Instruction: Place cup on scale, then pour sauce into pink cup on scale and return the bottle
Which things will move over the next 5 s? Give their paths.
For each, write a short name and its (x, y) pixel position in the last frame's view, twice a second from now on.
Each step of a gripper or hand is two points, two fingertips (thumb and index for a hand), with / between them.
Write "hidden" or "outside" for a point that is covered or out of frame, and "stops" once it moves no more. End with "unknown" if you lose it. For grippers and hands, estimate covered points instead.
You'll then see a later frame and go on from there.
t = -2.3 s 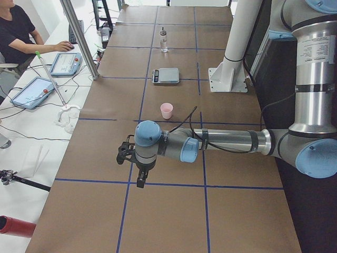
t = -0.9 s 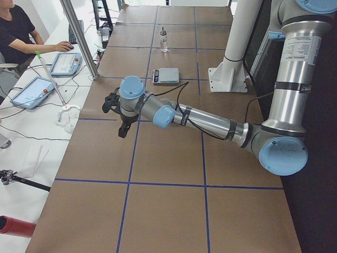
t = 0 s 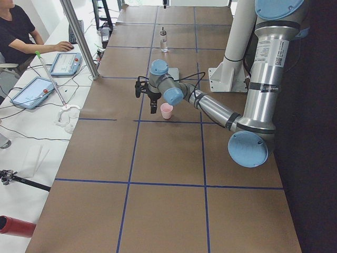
pink cup: (166, 111) (166, 111) (166, 111) (166, 111) (166, 111) (166, 111) (167, 111) (168, 112) (168, 105) (167, 93) (162, 72)
robot's left gripper: (153, 113)/(153, 100) (159, 113)/(158, 101) (161, 114)/(160, 102) (164, 117)/(163, 106) (167, 119)/(165, 108) (169, 120)/(168, 109) (170, 120)/(169, 110) (169, 117)/(169, 114) (170, 112)/(170, 112) (168, 94)/(168, 94) (163, 73)/(163, 72)

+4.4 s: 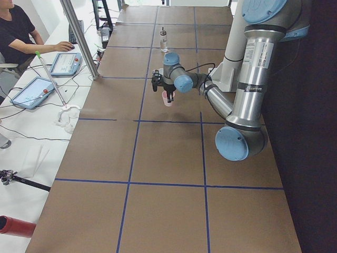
pink cup: (168, 99) (163, 78) (160, 64) (162, 66) (164, 68) stops
robot's left gripper: (170, 103)/(170, 102) (165, 78)/(165, 77) (163, 65)/(163, 65) (166, 67)/(166, 66) (167, 69)/(167, 68) (167, 71)/(167, 71) (168, 73)/(166, 68) (171, 68)/(168, 59) (167, 68)/(165, 58) (167, 72)/(165, 61) (167, 73)/(165, 63)
robot's right gripper: (164, 5)/(163, 1) (164, 4)/(163, 1) (164, 4)/(163, 1) (164, 4)/(163, 0) (163, 3)/outside (163, 3)/outside (163, 3)/outside outside outside (176, 14)/(177, 9) (179, 29)/(181, 23)

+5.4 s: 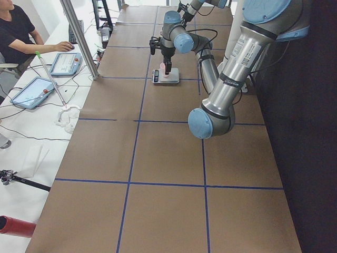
hand on the left: (69, 45)/(74, 47) (69, 45)/(74, 47) (69, 45)/(74, 47) (69, 45)/(74, 47) (69, 45)/(74, 47) (69, 45)/(74, 47) (69, 45)/(74, 47) (69, 45)/(74, 47) (69, 45)/(73, 46) (67, 41)/(71, 42) (66, 40)/(70, 39)
robot's left gripper: (167, 74)/(165, 64) (166, 77)/(165, 66) (166, 81)/(166, 71) (163, 87)/(165, 77) (159, 94)/(162, 84) (158, 95)/(161, 85) (157, 94)/(160, 85) stops
robot's right gripper: (178, 34)/(179, 27) (175, 37)/(175, 32) (172, 38)/(171, 32) (171, 39)/(170, 33) (170, 42)/(169, 36) (167, 44)/(166, 38) (166, 44)/(164, 37) (164, 45)/(163, 38) (163, 45)/(162, 38) (162, 44)/(161, 39) (159, 39)/(158, 35)

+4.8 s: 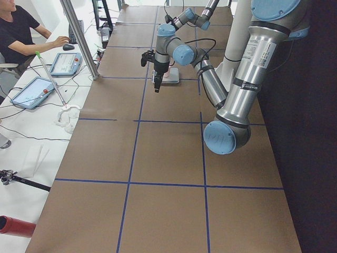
clear glass sauce bottle: hidden (161, 30) (160, 30) (159, 30) (159, 34) (159, 38) (158, 41) (157, 43) stops
hand on the left: (66, 40)/(70, 40) (66, 40)/(70, 39) (67, 40)/(71, 39) (68, 40)/(72, 40) (69, 43)/(73, 43) (70, 45)/(74, 46) stops
robot's left gripper: (157, 92)/(160, 83) (157, 92)/(160, 82) (156, 92)/(160, 83) (151, 98)/(156, 89) (144, 110)/(151, 100) (137, 118)/(146, 108) (133, 133)/(144, 123) (123, 164)/(137, 152) (120, 172)/(134, 159) stops
robot's right gripper: (160, 42)/(160, 37) (160, 36)/(158, 31) (159, 34)/(157, 29) (155, 37)/(152, 30) (155, 41)/(152, 33) (158, 44)/(155, 36) (157, 47)/(155, 38) stops

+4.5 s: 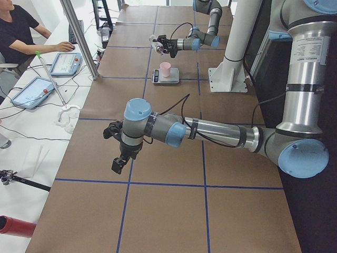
clear glass sauce bottle: (157, 45) (157, 45) (158, 45) (158, 45) (158, 46) (158, 46) (158, 47) (159, 43) (160, 39) (161, 36) (161, 34)
hand on the left: (70, 45)/(75, 46) (70, 45)/(75, 46) (70, 45)/(75, 46) (70, 45)/(75, 46) (69, 44)/(73, 46) (67, 44)/(72, 45) (67, 44)/(71, 45) (66, 43)/(70, 44) (64, 43)/(68, 44) (54, 40)/(56, 42) (23, 32)/(21, 37)
robot's left gripper: (119, 172)/(133, 159) (118, 172)/(132, 159) (118, 171)/(132, 158) (118, 171)/(132, 158) (117, 170)/(131, 157) (117, 169)/(131, 156) (116, 168)/(130, 155) (115, 167)/(130, 155) (115, 165)/(130, 153) (115, 163)/(130, 151) (115, 162)/(130, 150)
robot's right gripper: (155, 48)/(153, 41) (156, 47)/(154, 41) (156, 47)/(154, 41) (156, 47)/(154, 41) (156, 48)/(154, 41) (157, 50)/(155, 43) (157, 54)/(155, 45) (157, 53)/(156, 45) (157, 46)/(157, 40) (160, 40)/(160, 34) (159, 39)/(160, 33)

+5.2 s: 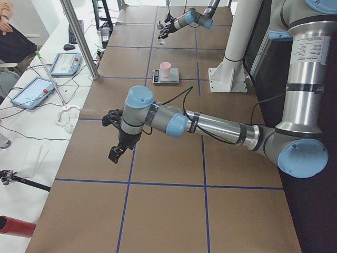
robot's right gripper: (159, 38)/(160, 33) (159, 40)/(161, 35) (160, 41)/(161, 37) (160, 42)/(162, 38) (160, 42)/(162, 38) (160, 42)/(162, 37) (160, 42)/(162, 37) (160, 42)/(163, 36) (161, 41)/(164, 35) (164, 42)/(167, 36) (171, 41)/(172, 35)

